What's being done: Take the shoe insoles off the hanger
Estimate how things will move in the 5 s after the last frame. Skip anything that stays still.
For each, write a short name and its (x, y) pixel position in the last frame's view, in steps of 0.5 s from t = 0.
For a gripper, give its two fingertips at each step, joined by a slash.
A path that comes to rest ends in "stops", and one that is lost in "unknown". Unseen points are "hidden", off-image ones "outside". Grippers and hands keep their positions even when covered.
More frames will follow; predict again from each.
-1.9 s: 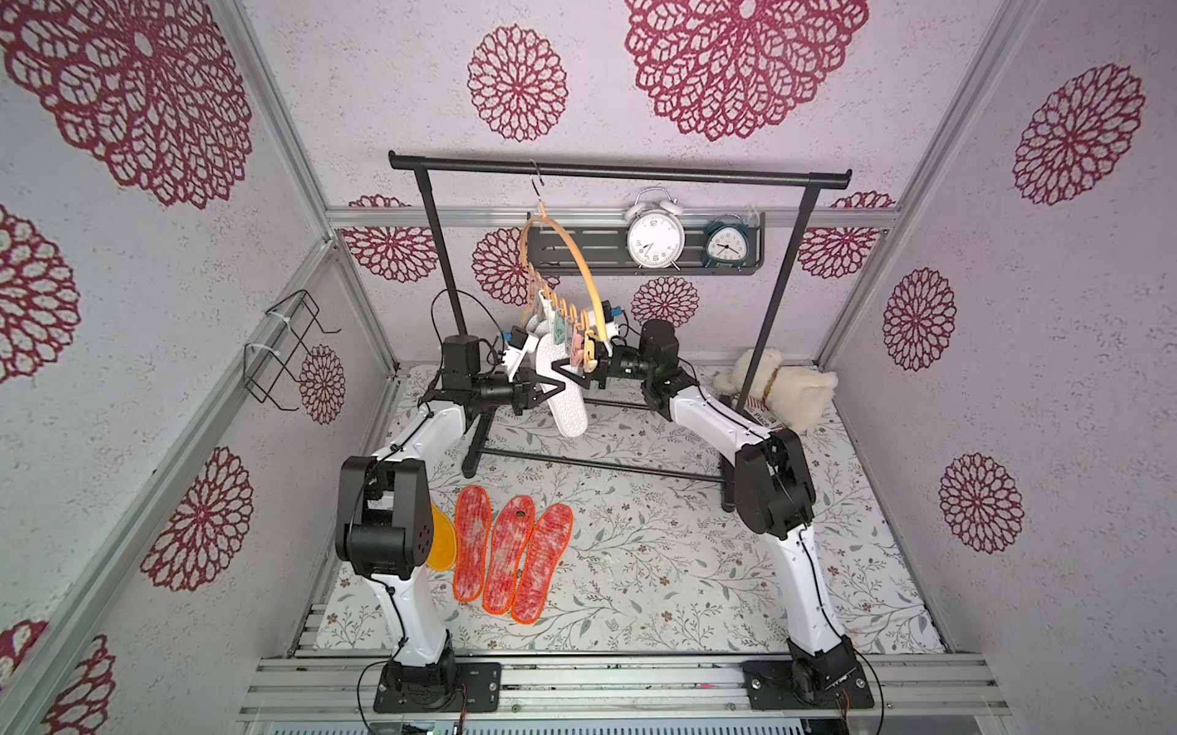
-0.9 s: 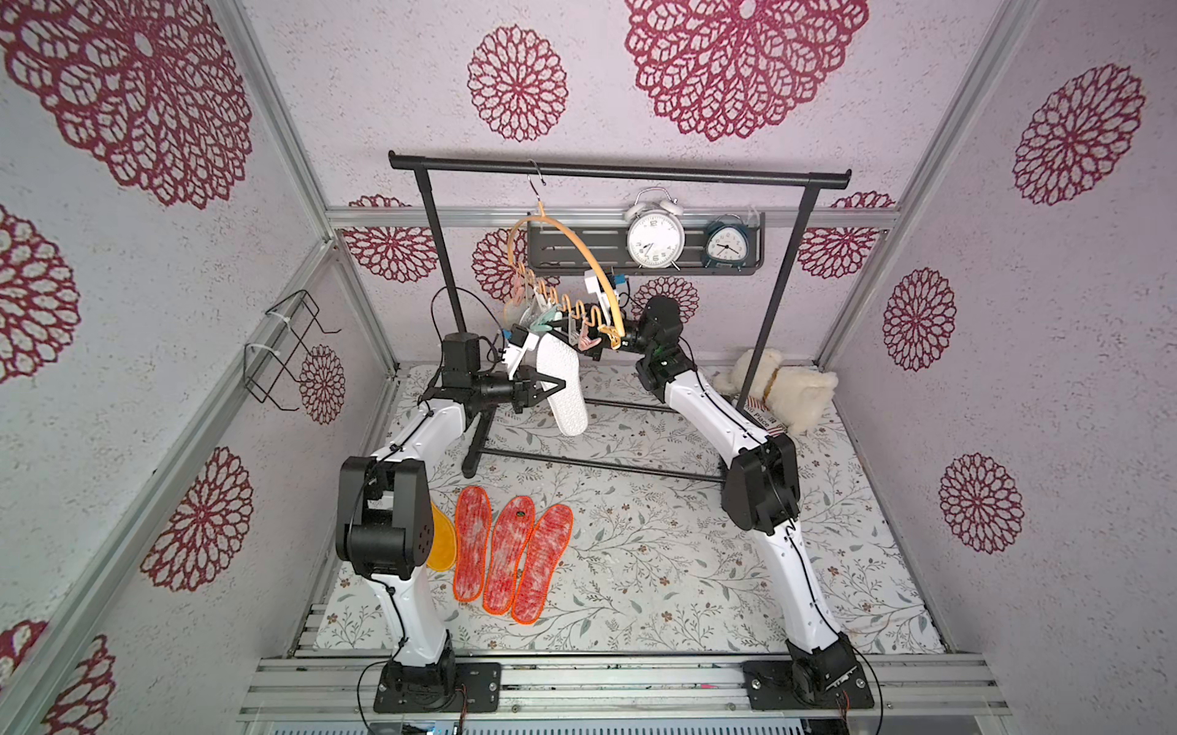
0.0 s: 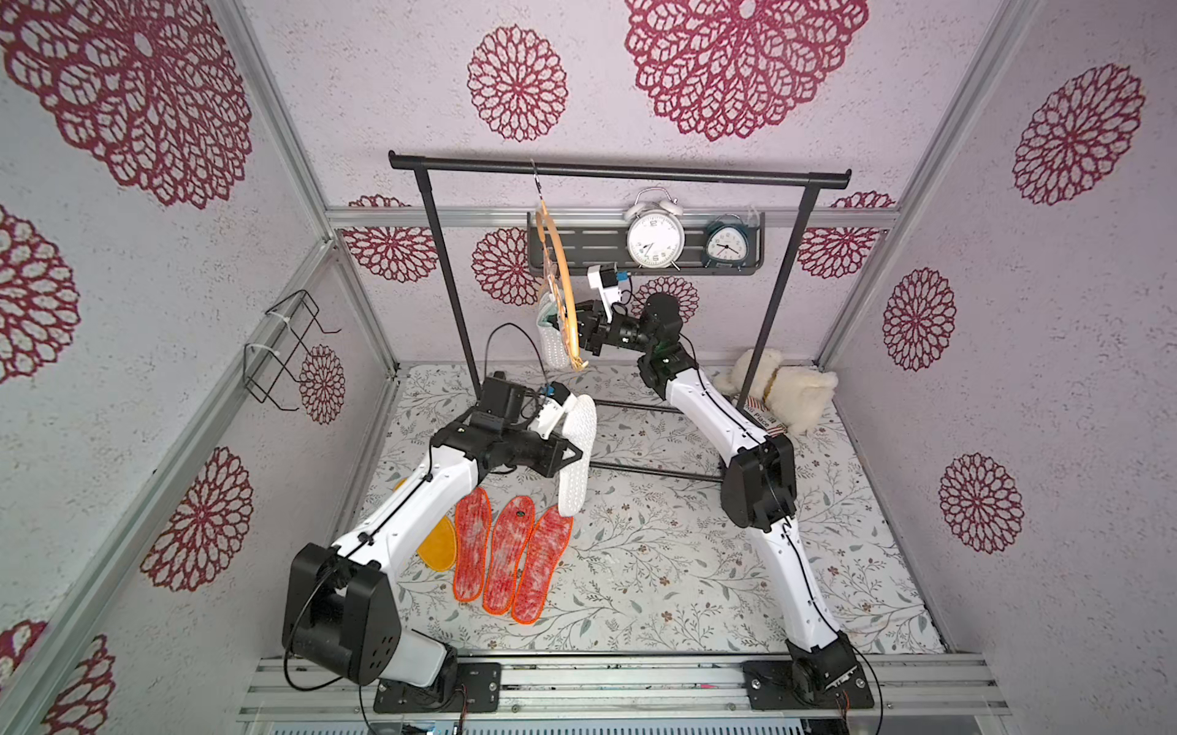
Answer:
black and white insole: (576, 454) (588, 531) (590, 548) (581, 558) (576, 557) (585, 557) stops
black and white insole: (554, 334) (552, 338) (550, 338) (550, 337) (552, 336) (553, 336) (551, 336) (549, 335) (542, 337) (534, 340) (530, 346)
light blue and white insole: (548, 325) (542, 325) (540, 324) (541, 323) (544, 323) (544, 322) (541, 318) (536, 313) (530, 318) (523, 326) (518, 335)
beige insole: (544, 314) (537, 312) (534, 311) (533, 311) (536, 310) (537, 309) (530, 307) (522, 305) (517, 309) (512, 315) (507, 320)
robot's left gripper: (578, 455)/(581, 456) (592, 522)/(595, 522) (597, 547)/(600, 548) (574, 546)/(577, 548) (579, 542)/(583, 545) (581, 539)/(604, 552) (568, 535)/(603, 545) (463, 508)/(497, 493) (458, 497)/(490, 484) (456, 487)/(490, 477) (455, 479)/(491, 473)
robot's right gripper: (550, 317)/(552, 312) (554, 317)/(556, 312) (554, 318)/(556, 312) (556, 317)/(558, 311) (559, 315)/(561, 309) (561, 315)/(563, 309) (562, 314)/(564, 309) (563, 321)/(570, 310) (585, 378)/(596, 368) (670, 486)/(691, 470) (730, 506)/(769, 496)

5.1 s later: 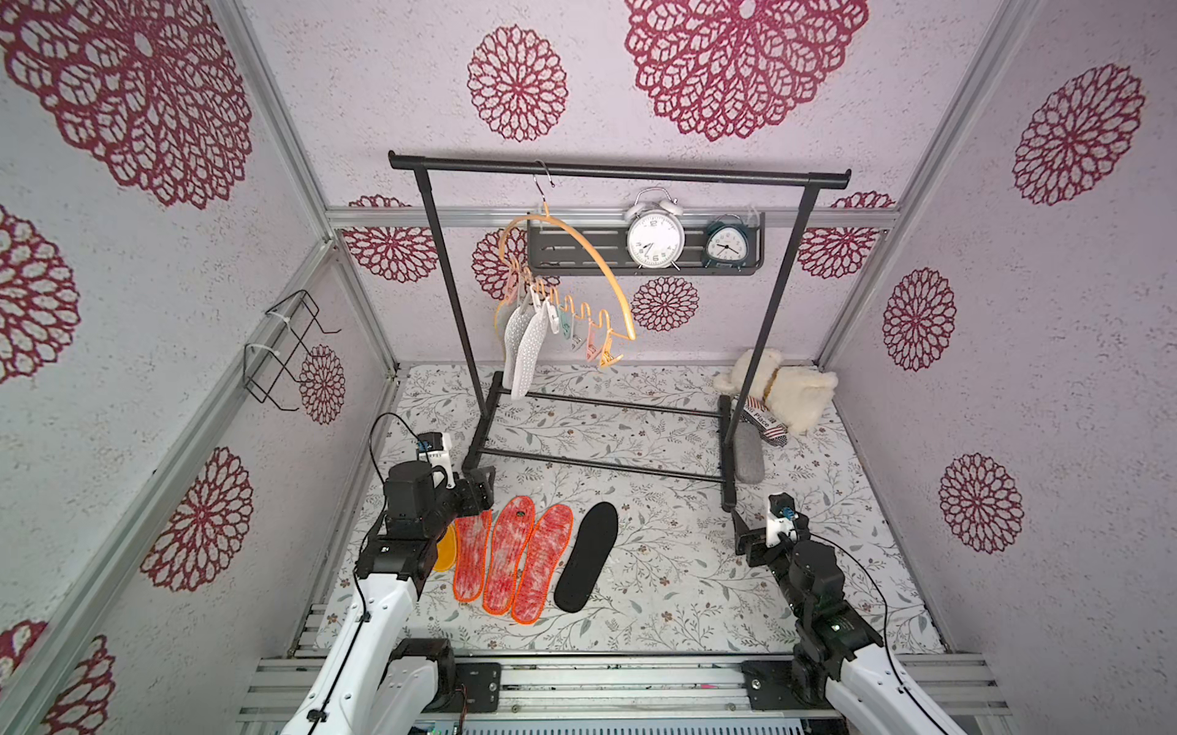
orange clip hanger: (565, 277) (569, 276) (556, 281) (558, 281) (546, 286) (536, 283) (530, 280) (527, 281) stops
black and white insole: (530, 349) (547, 339) (530, 345) (558, 338) (562, 340) (568, 340) (576, 349) (578, 358) (579, 364) (579, 373) (575, 376)
light blue and white insole: (517, 338) (531, 326) (522, 330) (549, 325) (560, 329) (577, 331) (589, 339) stops
beige insole: (506, 322) (515, 316) (515, 318) (542, 315) (559, 319) (583, 323) (600, 334) (593, 337) (596, 342) stops
robot's left gripper: (458, 475)/(494, 470) (474, 476)/(507, 473) (492, 415)/(521, 416) (522, 332)/(547, 341) (547, 344)/(564, 353) (557, 337)/(569, 346) (574, 345)/(575, 347) (573, 353)/(574, 354) (575, 360)/(576, 361) stops
robot's right gripper: (732, 514)/(772, 506) (732, 517)/(773, 510) (731, 518)/(771, 511) (729, 520)/(770, 512) (718, 522)/(757, 511) (717, 523)/(755, 512) (719, 523)/(753, 513) (682, 424)/(707, 409) (598, 341)/(615, 320) (562, 323)/(574, 304) (557, 312)/(563, 303)

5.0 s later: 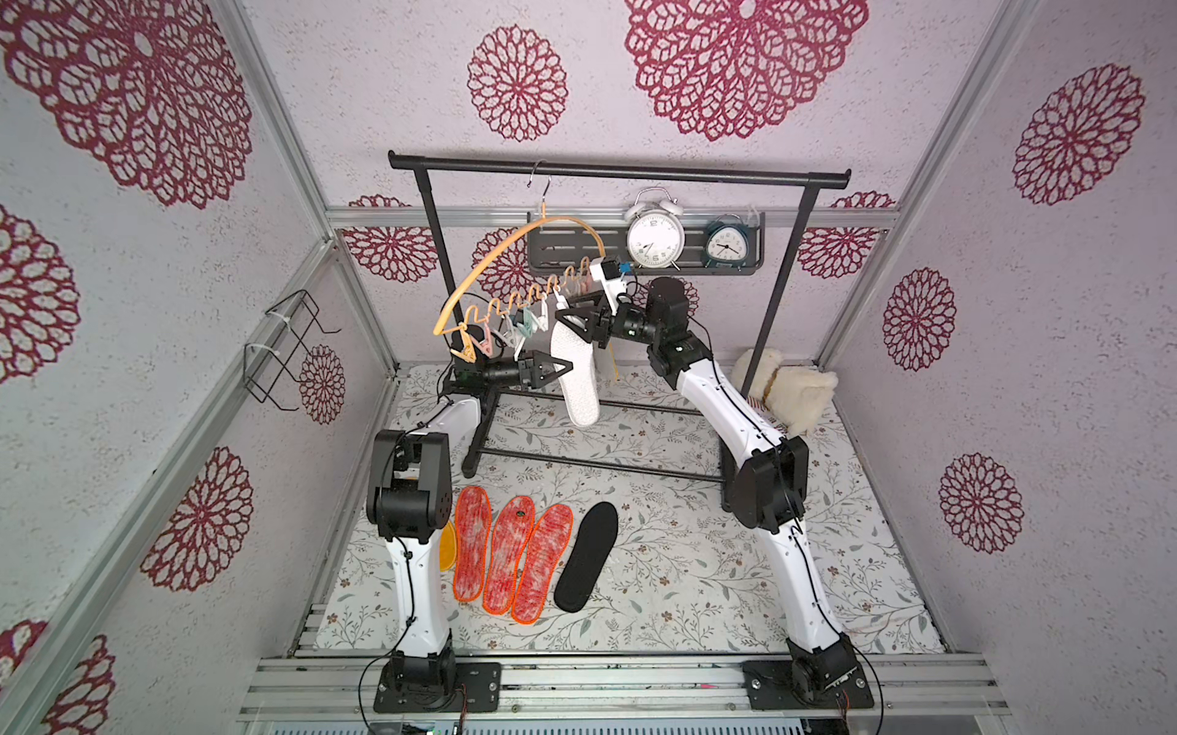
black and white insole: (576, 375) (569, 388) (574, 445) (585, 517) (593, 531) (620, 556) (623, 560) (628, 564) stops
light blue and white insole: (585, 347) (582, 343) (583, 341) (584, 338) (583, 329) (592, 329) stops
robot's left gripper: (570, 365)/(571, 365) (569, 371)/(569, 372) (579, 426)/(580, 426) (584, 507)/(586, 508) (601, 511)/(604, 512) (631, 543)/(634, 544) (619, 542)/(622, 543) (626, 545)/(653, 557) (583, 539)/(613, 549) (511, 504)/(539, 501) (491, 475)/(518, 476)

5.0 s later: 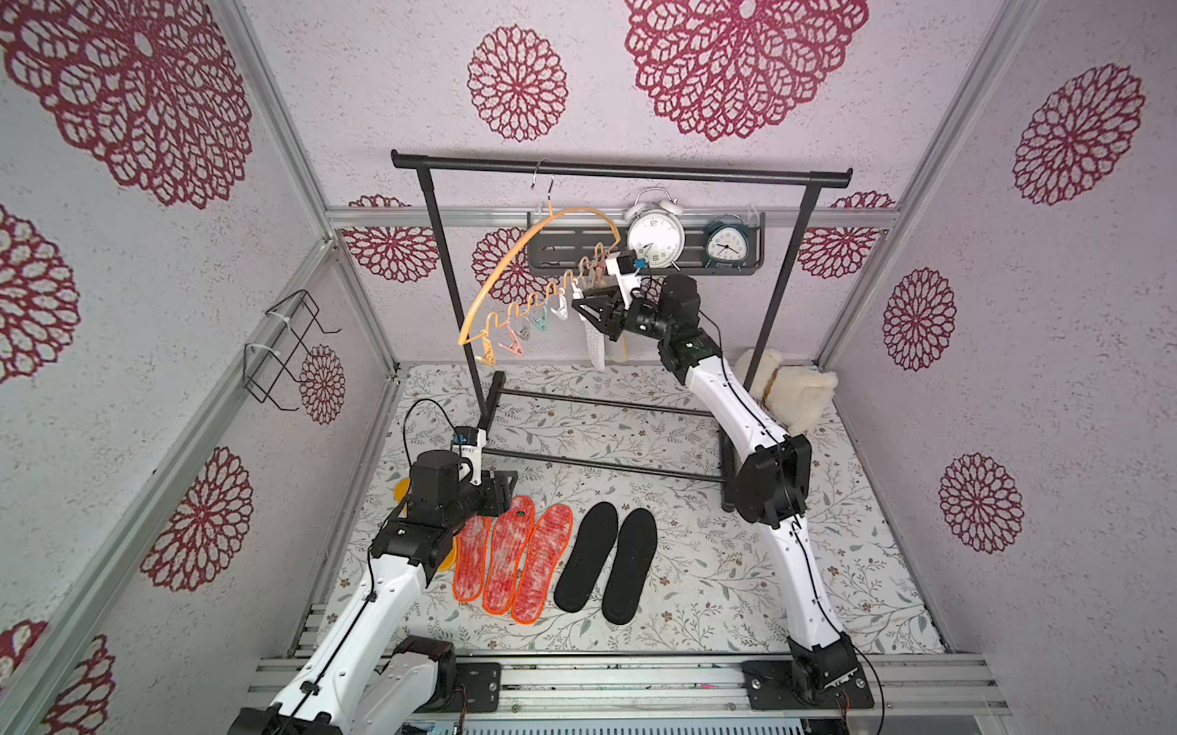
light blue and white insole: (596, 331) (592, 340) (604, 336) (605, 337) (600, 341) (600, 341) (601, 343) (601, 345) (598, 350) (599, 349) (597, 359)
beige insole: (612, 327) (612, 336) (623, 334) (618, 333) (616, 338) (621, 340) (621, 341) (620, 342) (614, 345) stops
robot's left gripper: (491, 475)/(518, 476) (495, 471)/(521, 475) (500, 471)/(526, 474) (519, 472)/(540, 476) (522, 468)/(543, 472) (518, 466)/(540, 472) (515, 467)/(538, 473) (514, 468)/(537, 474) (530, 413)/(549, 418) (549, 364)/(562, 365) (558, 325)/(570, 328)
robot's right gripper: (575, 303)/(580, 296) (579, 344)/(592, 334) (653, 476)/(668, 456) (707, 520)/(738, 501) (701, 531)/(727, 512) (637, 415)/(658, 396) (599, 355)/(620, 338) (601, 341)/(603, 340) (597, 343)/(598, 342) (599, 345)/(600, 345) (597, 353)/(598, 352)

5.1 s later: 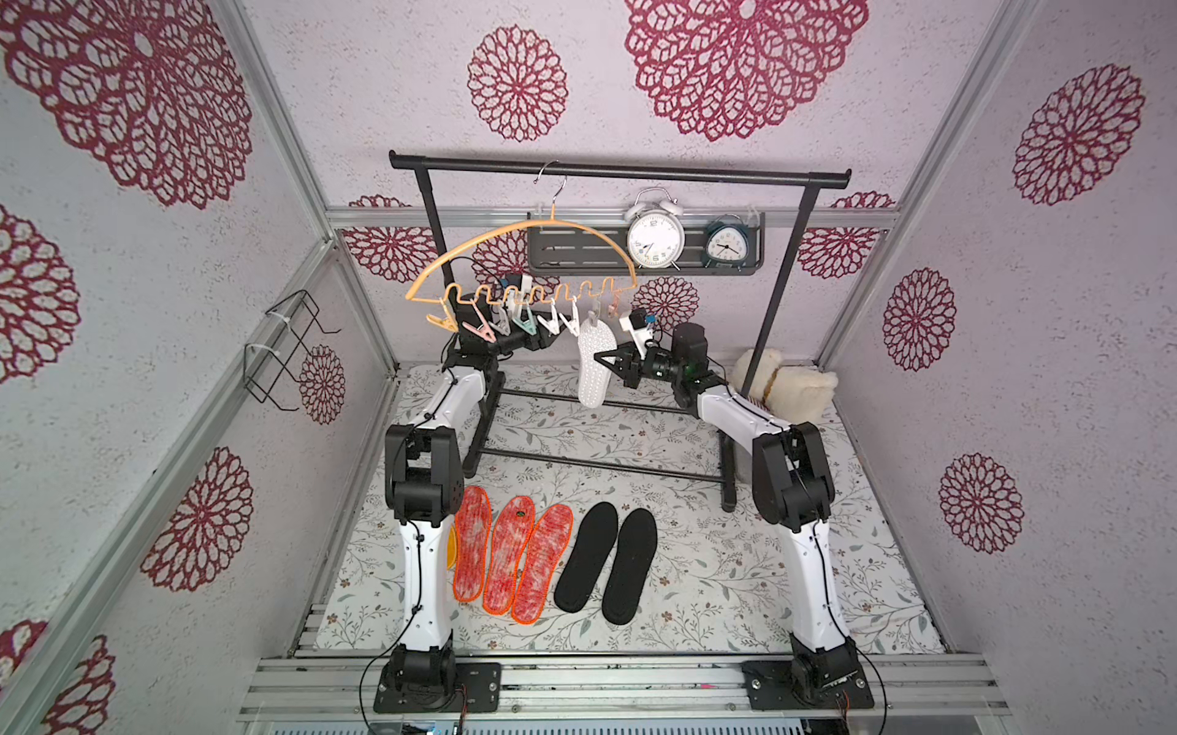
robot's left gripper: (559, 315)/(571, 318) (579, 308)/(587, 316) (592, 304)/(598, 315) (596, 302)/(599, 308) (597, 303)/(599, 307) (575, 298)/(580, 308) (580, 299)/(583, 309) (583, 300)/(585, 307) stops

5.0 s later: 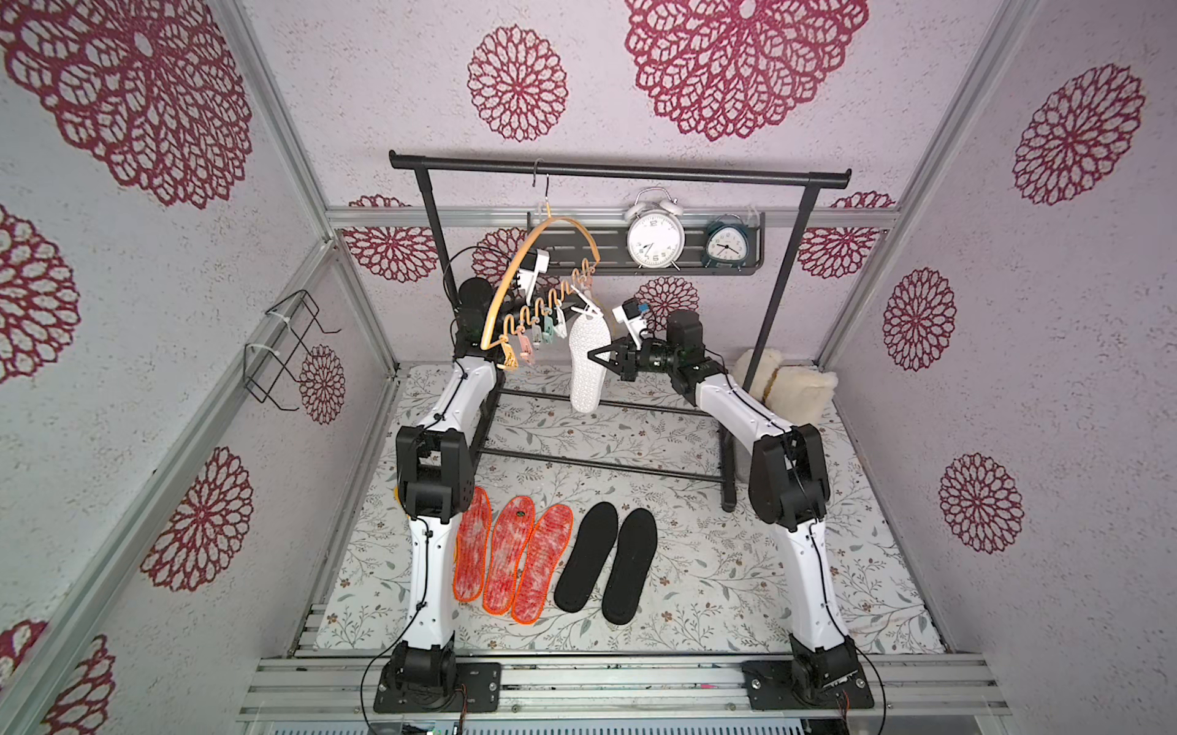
orange clip hanger: (539, 279) (555, 280) (572, 280) (572, 281) (568, 280) (564, 280) (563, 280) (561, 281) (566, 281) stops
light blue and white insole: (588, 362) (588, 369) (589, 375) (597, 388) (638, 417) (678, 459) (682, 505) (685, 551) stops
robot's left gripper: (587, 297)/(588, 299) (595, 295)/(597, 300) (596, 296)/(596, 298) (595, 295)/(595, 297) (590, 295)/(591, 296) (584, 294)/(585, 296) (583, 295)/(584, 296) (583, 295)/(584, 296) (582, 295)/(583, 297) (571, 320)/(582, 328) (541, 350)/(568, 361)
robot's right gripper: (588, 355)/(588, 354) (585, 361)/(585, 361) (585, 363)/(585, 362) (594, 383)/(594, 382) (633, 409)/(634, 409) (686, 526)/(688, 526) (683, 528)/(703, 530) (656, 491)/(684, 482) (727, 494)/(765, 487) stops

